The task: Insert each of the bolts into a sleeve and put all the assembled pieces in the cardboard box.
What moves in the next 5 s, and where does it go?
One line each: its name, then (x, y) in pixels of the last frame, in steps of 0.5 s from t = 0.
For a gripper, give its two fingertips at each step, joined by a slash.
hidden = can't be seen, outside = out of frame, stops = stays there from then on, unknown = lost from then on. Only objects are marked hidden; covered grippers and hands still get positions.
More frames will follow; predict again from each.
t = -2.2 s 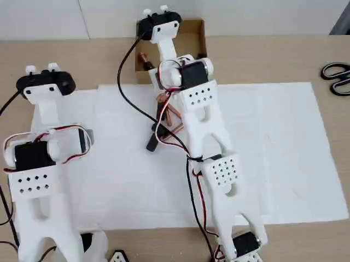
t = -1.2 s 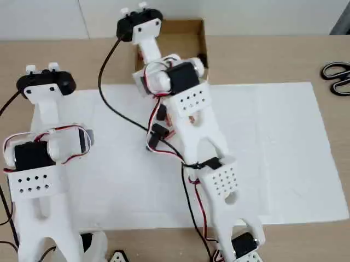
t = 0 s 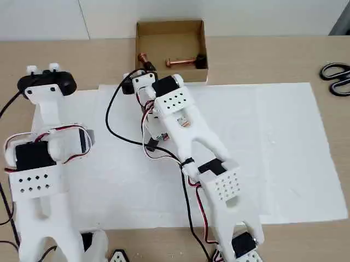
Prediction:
black sleeve: (153, 142) (153, 142) (148, 143) (143, 143) (140, 143) (145, 129) (189, 113) (219, 111) (243, 113) stops
left gripper: (59, 138)/(92, 134) (61, 139)/(94, 135) (61, 139)/(94, 135) (61, 139)/(94, 135) (61, 139)/(94, 135) (68, 138)/(101, 136) (117, 126)/(146, 129) (147, 121)/(173, 131) (171, 119)/(193, 135) (171, 119)/(192, 135) (176, 123)/(189, 135)
right gripper: (147, 134)/(163, 129) (139, 139)/(154, 134) (137, 140)/(151, 135) (135, 140)/(149, 136) (134, 141)/(147, 137) (139, 127)/(152, 123) (182, 112)/(195, 109) (212, 108)/(225, 107) (237, 108)/(250, 109) stops

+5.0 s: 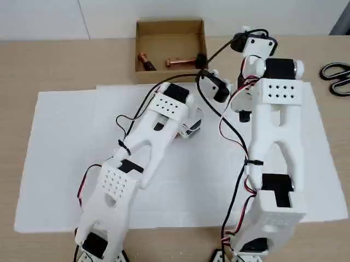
black sleeve: (245, 113) (245, 113) (254, 108) hidden hidden hidden hidden hidden hidden (180, 144) (180, 144)
copper bolt: (180, 130) hidden (182, 116) hidden (141, 64) (130, 87) (127, 78) (144, 88) (166, 97) (169, 108) (170, 111)
left gripper: (176, 123)/(189, 135) (182, 127)/(188, 133) (176, 110)/(183, 115) (158, 81)/(166, 85) (136, 66)/(144, 69) (125, 86)/(134, 89) (122, 78)/(133, 81) (140, 87)/(151, 89) (162, 95)/(173, 97) (165, 108)/(176, 109) (166, 112)/(176, 113)
right gripper: (238, 108)/(252, 109) (238, 108)/(252, 109) (248, 103)/(261, 104) (274, 95)/(288, 95) (268, 112)/(283, 109) (233, 108)/(247, 106) (211, 115)/(224, 111) (192, 129)/(204, 124) (181, 137)/(193, 131) (176, 145)/(188, 139) (175, 147)/(187, 140)

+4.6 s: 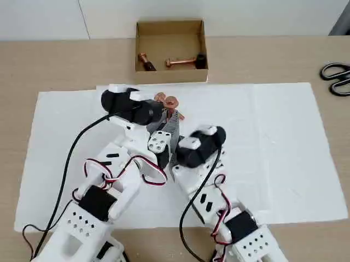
black sleeve: (180, 144) (180, 144) (182, 144) (180, 144) (180, 144) (184, 143) (187, 96) (189, 46) (190, 38) hidden (190, 64)
copper bolt: (170, 110) (170, 111) (170, 114) (170, 124) (170, 129) (181, 134) (185, 88) (187, 41) hidden hidden hidden
left gripper: (166, 111)/(177, 112) (166, 112)/(176, 113) (166, 115)/(177, 116) (166, 125)/(176, 127) (165, 132)/(174, 133) (153, 124)/(175, 131) (107, 129)/(137, 130) (62, 137)/(97, 130) (56, 147)/(90, 137) (60, 150)/(93, 141) (75, 164)/(104, 157)
right gripper: (175, 147)/(187, 140) (175, 147)/(187, 140) (176, 147)/(188, 140) (175, 147)/(187, 140) (175, 147)/(187, 140) (178, 145)/(190, 139) (180, 95)/(193, 91) (181, 44)/(196, 42) (183, 38)/(197, 37) (182, 39)/(199, 39) (185, 25)/(203, 25)

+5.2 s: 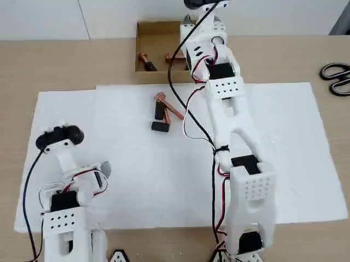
right gripper: (187, 16)/(206, 16) (192, 5)/(211, 5) (192, 1)/(212, 1) (192, 1)/(212, 1) (192, 1)/(212, 1) (192, 1)/(212, 1) (192, 1)/(212, 1) (192, 1)/(212, 1) (192, 1)/(212, 1) (196, 1)/(215, 1) (205, 41)/(224, 39)

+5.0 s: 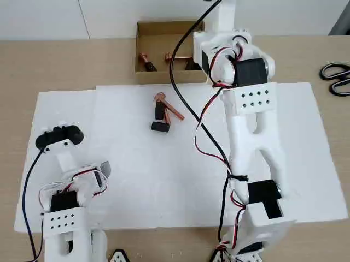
left gripper: (80, 169)/(108, 162) (73, 163)/(102, 155) (51, 149)/(80, 138) (39, 146)/(68, 134) (34, 151)/(63, 138) (32, 153)/(61, 139) stops
right gripper: (205, 41)/(224, 39) (204, 91)/(223, 89) (172, 111)/(190, 108) (161, 117)/(178, 113) (163, 114)/(179, 109) (163, 116)/(179, 110) (163, 117)/(178, 110) (159, 123)/(174, 115) (153, 130)/(167, 121) (146, 137)/(160, 126) (145, 143)/(158, 132)

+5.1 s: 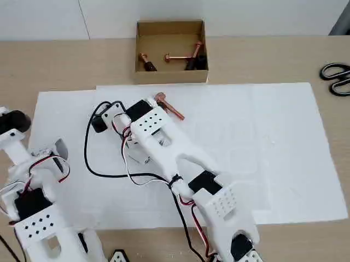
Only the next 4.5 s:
black sleeve: (160, 111) hidden hidden (160, 111) (160, 112) (162, 120) (163, 127) (156, 143) (151, 149) (150, 150)
left gripper: (32, 153)/(61, 139) (32, 153)/(61, 139) (36, 149)/(66, 137) (62, 128)/(94, 123) (97, 110)/(129, 108) (124, 109)/(154, 106) (151, 108)/(180, 104) (156, 106)/(184, 100) (155, 105)/(182, 96) (156, 99)/(183, 88)
right gripper: (145, 145)/(157, 133) (152, 140)/(162, 129) (157, 131)/(166, 122) (182, 110)/(192, 103) (203, 105)/(215, 100) (212, 104)/(224, 100) (221, 103)/(233, 100) stops

